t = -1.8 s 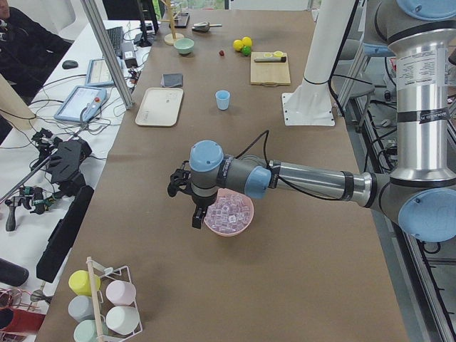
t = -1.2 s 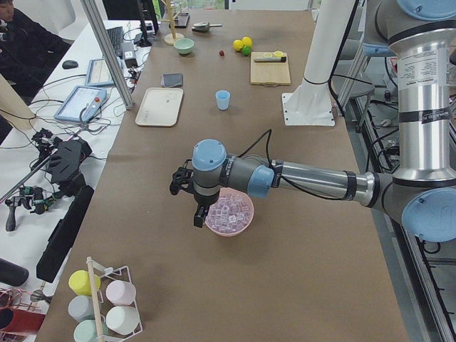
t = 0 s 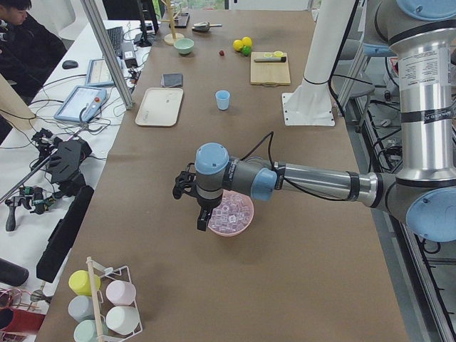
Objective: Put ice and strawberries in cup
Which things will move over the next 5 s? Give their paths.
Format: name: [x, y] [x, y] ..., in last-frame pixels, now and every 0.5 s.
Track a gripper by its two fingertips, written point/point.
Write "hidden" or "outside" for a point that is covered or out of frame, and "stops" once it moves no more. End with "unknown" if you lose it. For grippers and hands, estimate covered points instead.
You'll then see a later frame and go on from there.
robot's left gripper: [204, 227]/[212, 205] [205, 227]/[213, 205] [208, 229]/[216, 207] [211, 230]/[217, 207] [212, 220]/[212, 198] [220, 219]/[223, 200] [224, 218]/[227, 202] [224, 223]/[227, 209] [227, 223]/[230, 210] [228, 221]/[230, 214] [228, 221]/[230, 214]

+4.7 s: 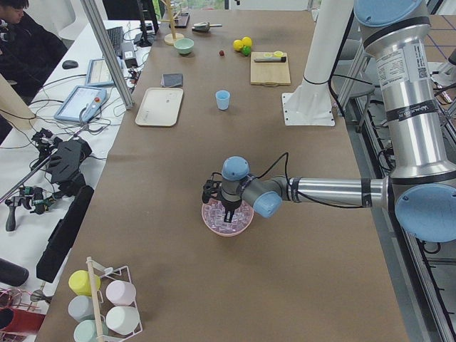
clear ice cube: [228, 222] [228, 222] [229, 222] [229, 219] [229, 212] [229, 204] [224, 177] [214, 136] [214, 117] [218, 109] [222, 101]
robot's left gripper: [228, 220]/[230, 215] [228, 221]/[230, 214] [228, 222]/[231, 210] [230, 221]/[233, 211] [232, 219]/[233, 214] [233, 209]/[234, 204] [219, 179]/[220, 175] [210, 137]/[211, 133] [216, 107]/[217, 104] [220, 92]/[220, 89] [223, 97]/[223, 90]

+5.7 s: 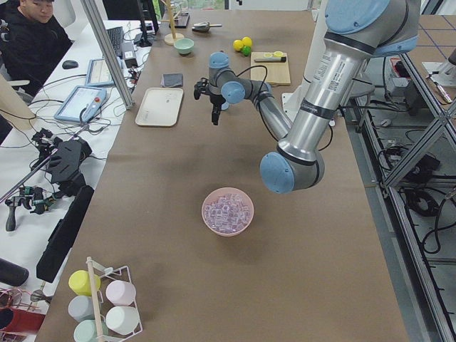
clear ice cube: [244, 220] [244, 220] [244, 220] [244, 220] [244, 220] [244, 220] [244, 220] [244, 219] [243, 213] [232, 178] [222, 143]
robot's left gripper: [216, 125]/[219, 112] [215, 165]/[215, 149] [232, 206]/[230, 186] [232, 220]/[230, 202] [234, 222]/[232, 206] [240, 219]/[237, 203] [241, 221]/[239, 208] [241, 220]/[239, 210] [241, 215]/[240, 209] [236, 197]/[236, 191] [218, 151]/[217, 146]

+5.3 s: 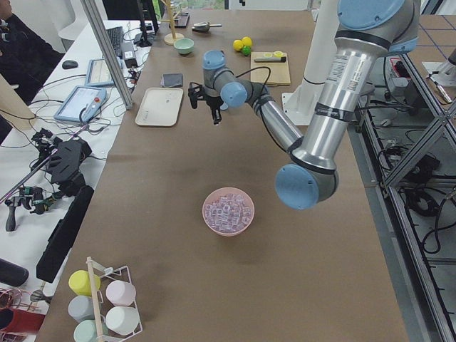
robot's left gripper: [216, 123]/[215, 119] [218, 92]/[216, 89] [222, 89]/[221, 86] [224, 92]/[221, 80] [213, 107]/[214, 94] [196, 128]/[204, 115] [190, 151]/[202, 139] [196, 192]/[204, 175] [206, 216]/[210, 196] [211, 218]/[213, 199] [213, 216]/[215, 201]

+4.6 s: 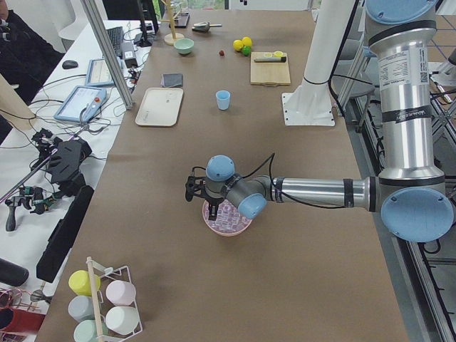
robot's left gripper: [211, 217]/[213, 199] [214, 216]/[216, 201] [215, 215]/[216, 203] [215, 216]/[217, 205] [216, 216]/[217, 206] [217, 211]/[217, 208] [219, 202]/[219, 202] [217, 199]/[217, 197] [215, 200]/[218, 188] [218, 202]/[222, 191] [227, 206]/[228, 195]

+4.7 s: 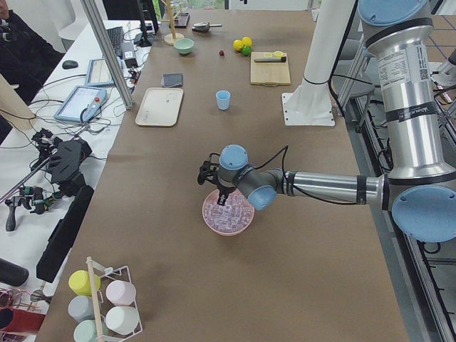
robot's left gripper: [221, 203]/[225, 192] [231, 209]/[231, 197] [233, 205]/[229, 194] [236, 203]/[229, 193] [239, 205]/[231, 196] [238, 202]/[230, 193] [240, 203]/[232, 195] [242, 205]/[234, 196] stops

